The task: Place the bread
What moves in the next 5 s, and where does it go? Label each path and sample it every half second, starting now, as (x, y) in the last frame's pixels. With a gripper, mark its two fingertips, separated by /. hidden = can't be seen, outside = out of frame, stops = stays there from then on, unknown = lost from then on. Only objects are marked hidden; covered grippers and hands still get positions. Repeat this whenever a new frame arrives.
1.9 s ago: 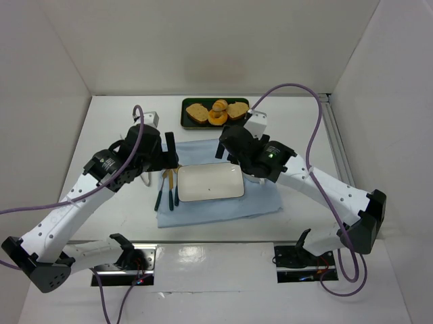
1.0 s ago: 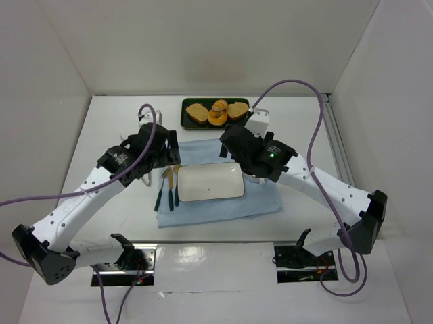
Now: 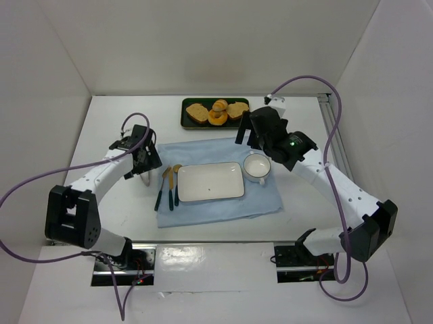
metal tongs: (141, 157) (141, 157) (141, 157) (140, 156) (138, 155) (144, 143) (162, 125) (192, 117) (205, 121) (210, 118) (211, 117)
robot's left gripper: (134, 175)/(154, 167) (135, 179)/(154, 171) (136, 173)/(154, 165) (135, 168)/(152, 161) (134, 165)/(147, 160) (137, 160)/(150, 155) (149, 134)/(163, 129) (180, 122)/(194, 120) (195, 125)/(208, 125) (199, 122)/(212, 122) (201, 121)/(212, 121)
robot's right gripper: (240, 134)/(266, 139) (245, 130)/(269, 136) (249, 128)/(274, 134) (252, 125)/(275, 132) (253, 123)/(276, 130) (251, 124)/(275, 132) (250, 124)/(273, 132) (255, 128)/(278, 135) (263, 125)/(285, 133) (266, 125)/(288, 133) (266, 125)/(288, 134)

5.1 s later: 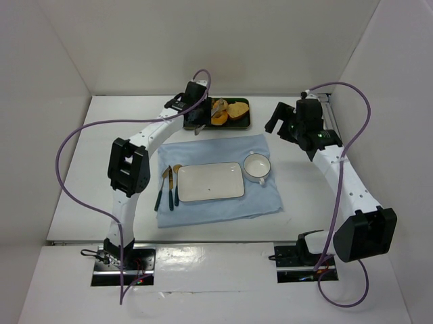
croissant-shaped bread roll: (219, 107) (218, 106) (218, 102) (227, 128) (222, 160) (219, 172) (219, 176) (217, 184) (214, 188) stops
metal tongs: (210, 117) (207, 119) (203, 115) (203, 143) (196, 174) (196, 188) (195, 194) (191, 201) (190, 202) (191, 191) (162, 174)
robot's left gripper: (202, 121)/(211, 122) (201, 124)/(208, 124) (197, 112)/(204, 112) (197, 150)/(204, 151) (190, 181)/(198, 183) (189, 194)/(196, 196) (188, 200)/(195, 202) (182, 208)/(190, 211) (179, 211)/(191, 215) (181, 195)/(192, 200) (155, 182)/(167, 181)
robot's right gripper: (267, 126)/(288, 135) (264, 128)/(285, 137) (264, 128)/(284, 137) (260, 113)/(281, 122) (259, 109)/(280, 118) (259, 110)/(280, 118) (259, 109)/(280, 117) (259, 104)/(280, 114) (259, 104)/(280, 113) (258, 103)/(278, 112) (256, 105)/(275, 114)

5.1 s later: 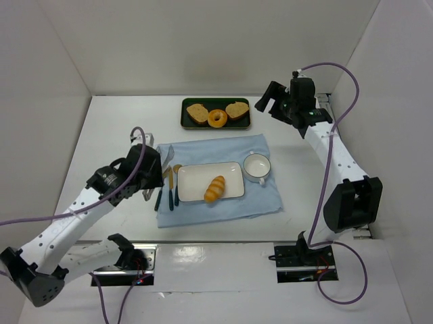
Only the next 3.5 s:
metal tongs: (157, 171) (142, 153) (137, 153) (138, 157) (140, 149) (141, 145) stops
robot's left gripper: (150, 178)/(163, 177) (139, 163)/(149, 159) (134, 163)/(144, 159) (137, 167)/(146, 164) (136, 158)/(149, 154) (135, 156)/(153, 152) (134, 142)/(153, 137) (148, 128)/(170, 124)

